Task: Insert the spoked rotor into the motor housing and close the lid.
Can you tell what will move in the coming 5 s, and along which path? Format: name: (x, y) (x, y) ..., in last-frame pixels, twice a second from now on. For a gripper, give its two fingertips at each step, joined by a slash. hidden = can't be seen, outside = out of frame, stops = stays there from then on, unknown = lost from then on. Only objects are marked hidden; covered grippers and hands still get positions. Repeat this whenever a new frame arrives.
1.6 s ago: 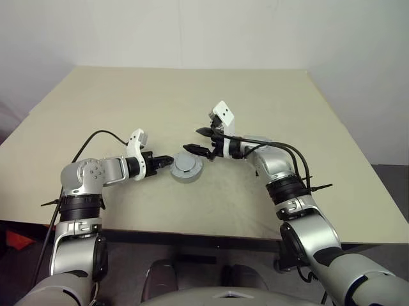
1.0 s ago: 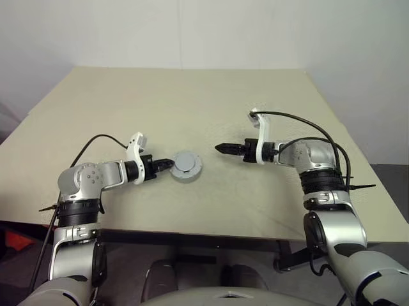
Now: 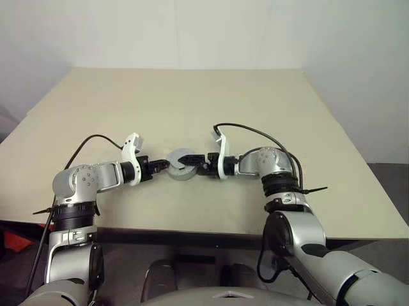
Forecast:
round gray motor housing with lid: (182, 164) (182, 159) (182, 153) (184, 136) (186, 122) (184, 115) (178, 123) (181, 121) (179, 119) stops
left gripper: (169, 163)/(168, 166) (169, 161)/(166, 165) (168, 159)/(164, 164) (162, 142)/(159, 149) (145, 122)/(145, 135) (141, 109)/(146, 126) (158, 110)/(164, 130) (167, 109)/(173, 130) (171, 100)/(174, 125) (165, 101)/(167, 126) (167, 106)/(167, 124)
right gripper: (178, 160)/(185, 169) (177, 154)/(184, 164) (177, 149)/(183, 158) (179, 132)/(184, 142) (182, 116)/(186, 130) (179, 109)/(185, 125) (174, 117)/(181, 133) (176, 116)/(183, 132) (174, 113)/(181, 129) stops

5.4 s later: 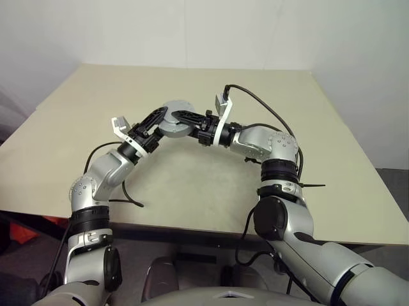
round gray motor housing with lid: (177, 119) (174, 117) (159, 124) (134, 141) (127, 150) (121, 154) (96, 170) (64, 183) (69, 174) (88, 163) hidden
left gripper: (167, 106)/(167, 124) (165, 106)/(164, 124) (150, 113)/(151, 130) (125, 131)/(129, 146) (119, 141)/(122, 156) (112, 139)/(115, 159) (89, 156)/(94, 174) (51, 175)/(60, 189) (25, 163)/(29, 179) (72, 65)/(47, 78) (174, 131)/(158, 120)
right gripper: (171, 113)/(179, 129) (173, 112)/(181, 132) (177, 112)/(187, 130) (186, 111)/(196, 128) (185, 113)/(195, 130) (185, 116)/(195, 132) (184, 120)/(195, 136) (185, 122)/(196, 137) (187, 120)/(197, 132) (190, 103)/(197, 106) (227, 129)/(240, 116)

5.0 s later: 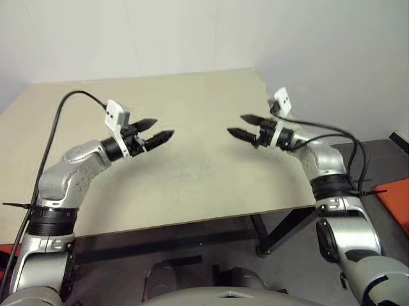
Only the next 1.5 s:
left gripper: (174, 131)/(158, 120) (180, 138)/(161, 127) (178, 134)/(158, 124) (175, 130)/(154, 120)
right gripper: (227, 129)/(240, 116) (217, 129)/(232, 115) (206, 129)/(221, 116) (195, 128)/(212, 115)

